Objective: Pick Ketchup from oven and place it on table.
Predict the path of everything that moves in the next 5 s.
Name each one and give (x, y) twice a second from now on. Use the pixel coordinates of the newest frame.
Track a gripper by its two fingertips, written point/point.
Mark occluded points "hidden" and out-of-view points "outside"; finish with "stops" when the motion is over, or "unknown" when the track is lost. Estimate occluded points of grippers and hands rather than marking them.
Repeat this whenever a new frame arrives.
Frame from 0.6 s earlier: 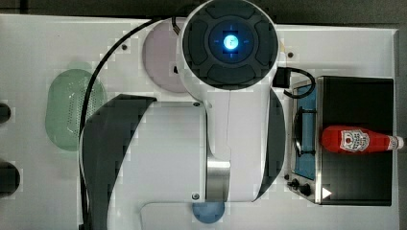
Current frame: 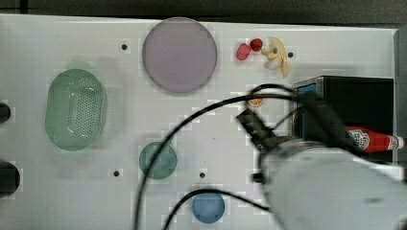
red ketchup bottle: (360, 140) (360, 140) (360, 140) (360, 140) (358, 138) (337, 107) hidden hidden (219, 119) stops
gripper: (284, 167)/(253, 125) (350, 159)/(338, 119) (381, 166)/(380, 130) (368, 161)/(370, 128) (358, 151)/(358, 128) (329, 110)/(322, 84) (184, 107)/(167, 90) (218, 132)/(205, 116) (225, 133)/(213, 117) (228, 134)/(212, 111) (226, 112)/(206, 82)

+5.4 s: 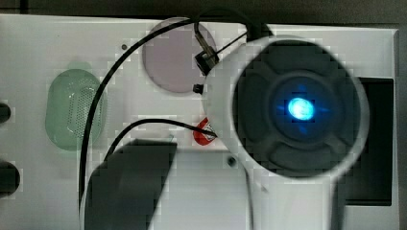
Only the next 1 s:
gripper: (241, 117)/(213, 74) (248, 130)/(223, 89) (249, 130)/(225, 91)

